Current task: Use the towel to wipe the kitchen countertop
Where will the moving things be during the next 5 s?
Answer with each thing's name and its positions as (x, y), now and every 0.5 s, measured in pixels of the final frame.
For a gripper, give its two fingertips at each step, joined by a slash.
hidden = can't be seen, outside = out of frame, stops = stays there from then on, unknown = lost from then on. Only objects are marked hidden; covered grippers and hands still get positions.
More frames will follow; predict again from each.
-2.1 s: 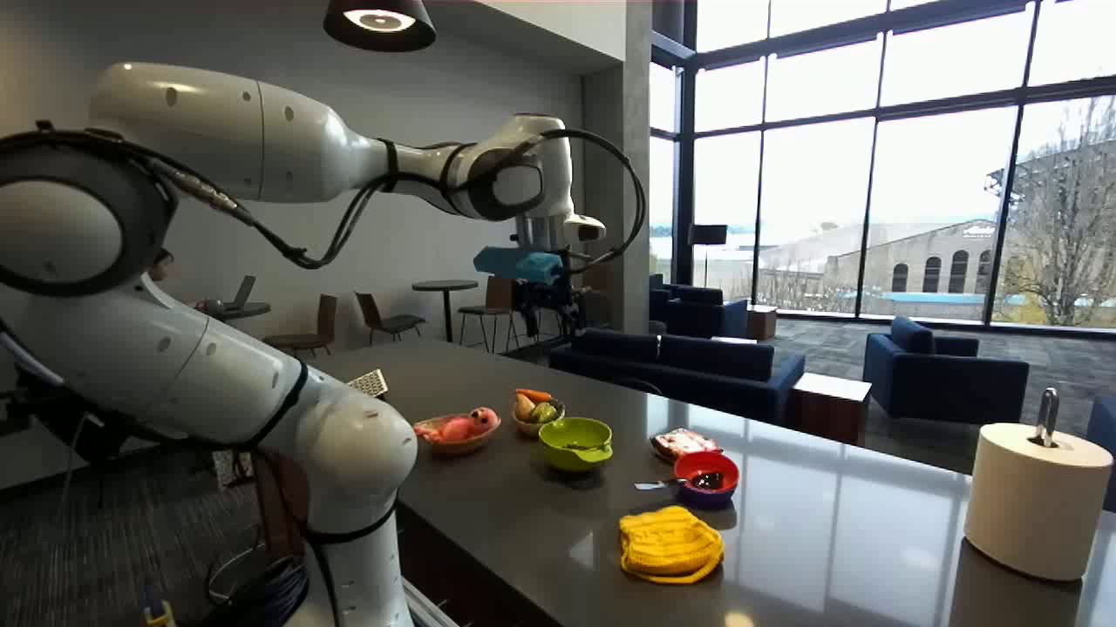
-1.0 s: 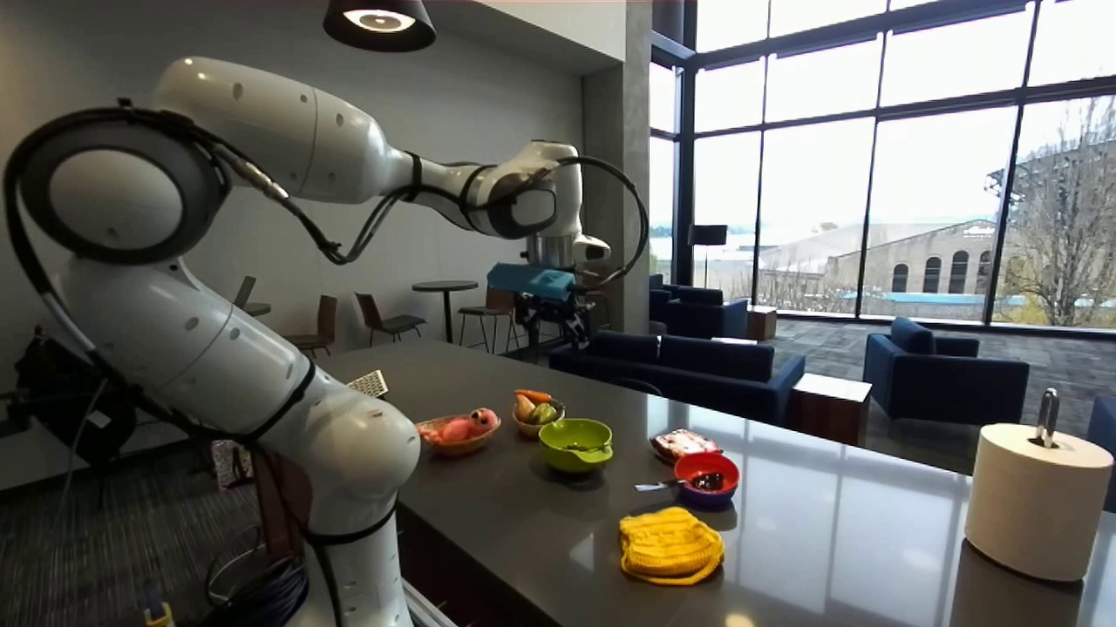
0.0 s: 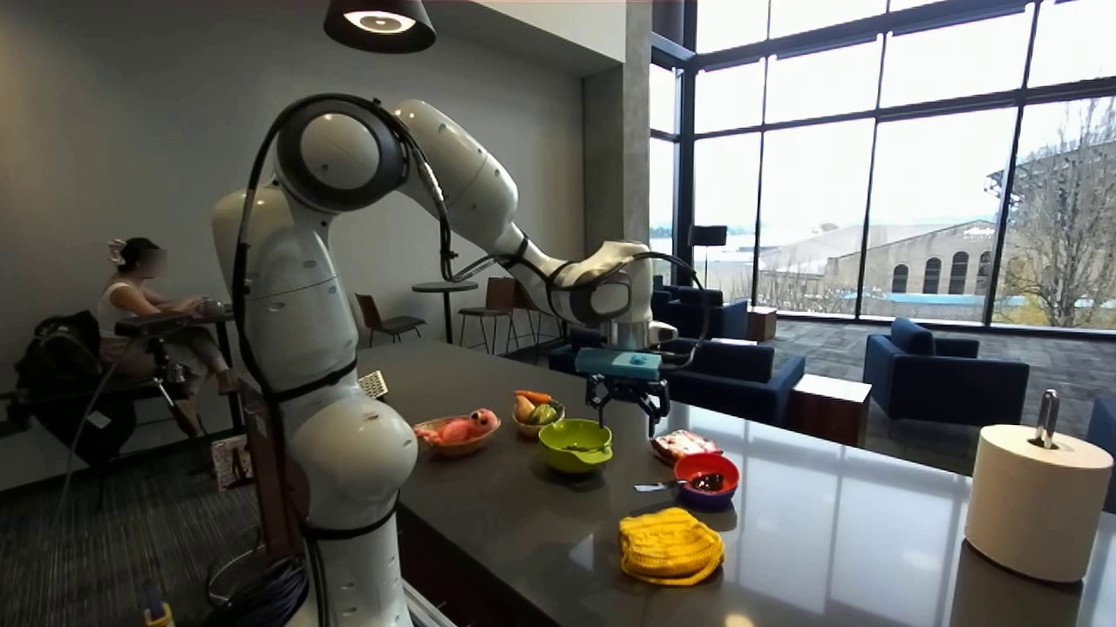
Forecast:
yellow towel: (670, 545) (670, 545) (670, 545) (670, 545) (670, 546) (674, 547) (679, 548) (664, 541) (625, 524) (585, 517) (550, 514)
gripper: (649, 433)/(604, 426) (674, 465)/(627, 455) (693, 493)/(645, 484) (691, 520)/(645, 513) (691, 550)/(644, 540) (692, 558)/(654, 549) (685, 553)/(671, 550) (666, 544)/(658, 541) (625, 527)/(617, 525) (581, 521)/(573, 519) (556, 524)/(548, 522)

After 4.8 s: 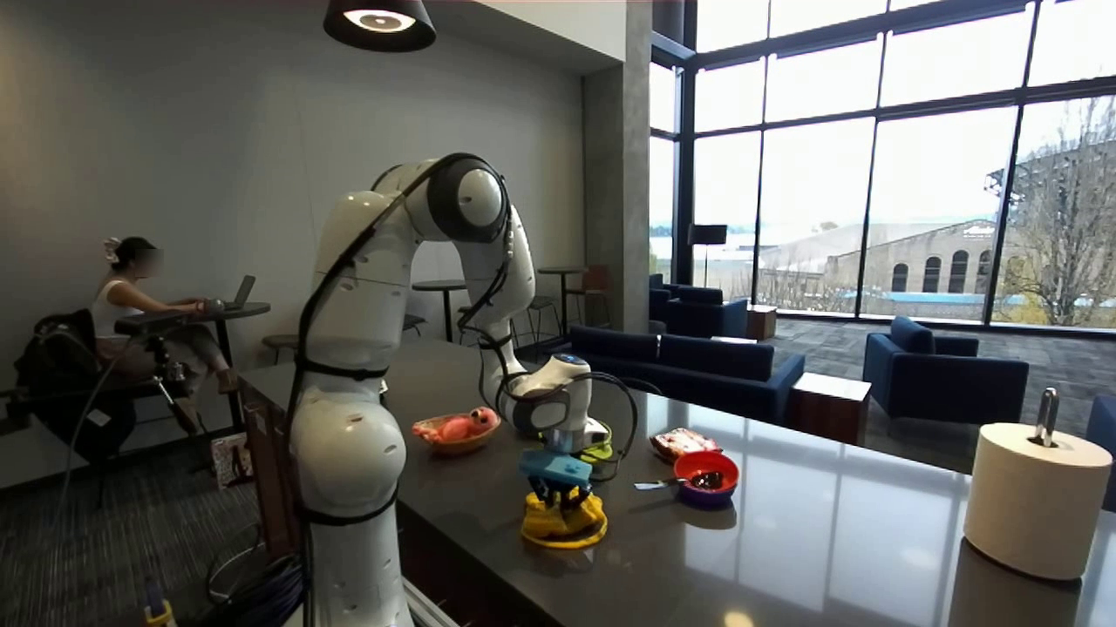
yellow towel: (563, 517) (530, 508) (496, 499) (474, 497) (454, 495) (494, 515) (542, 539) (595, 565) (646, 592) (676, 600) (644, 567)
gripper: (562, 523)/(555, 521) (541, 519)/(534, 517) (497, 505)/(491, 503) (451, 500)/(444, 497) (450, 500)/(444, 497) (486, 503)/(479, 500) (534, 528)/(527, 525) (600, 567)/(591, 564) (656, 594)/(646, 591) (688, 610)/(678, 607) (658, 568)/(648, 566)

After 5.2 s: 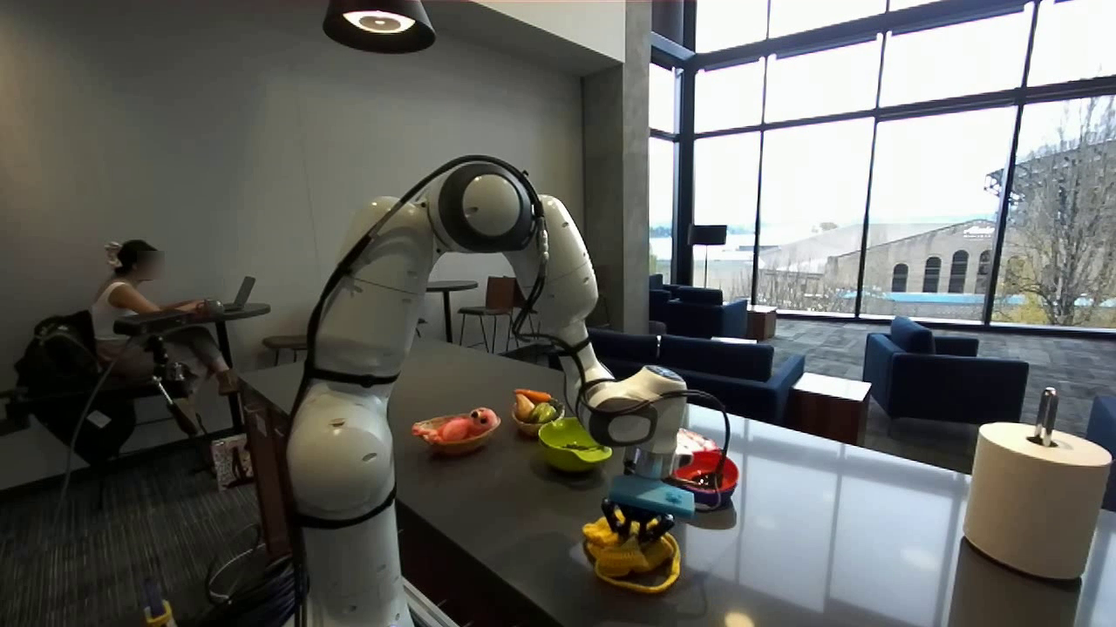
yellow towel: (631, 554) (574, 532) (525, 512) (492, 502) (461, 497) (457, 498) (498, 506) (553, 523) (604, 541) (645, 551) (668, 557)
gripper: (637, 557)/(628, 555) (577, 537)/(569, 535) (526, 517)/(519, 515) (494, 504)/(487, 503) (462, 500)/(455, 498) (459, 502)/(453, 500) (502, 511)/(495, 510) (562, 531)/(554, 530) (613, 549)/(604, 548) (662, 554)/(653, 554) (685, 561)/(671, 562)

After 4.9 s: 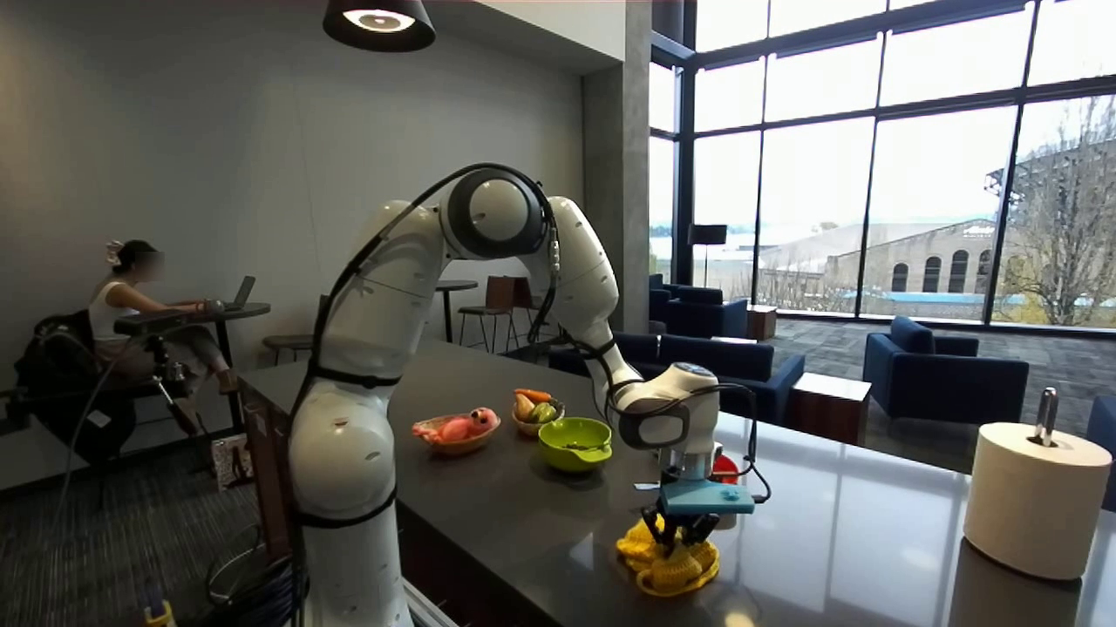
gripper: (683, 562)/(672, 562) (692, 552)/(658, 553) (692, 534)/(645, 536) (679, 509)/(631, 508) (646, 473)/(602, 469) (624, 462)/(585, 456) (611, 449)/(578, 442) (587, 442)/(556, 433) (570, 440)/(540, 430) stops

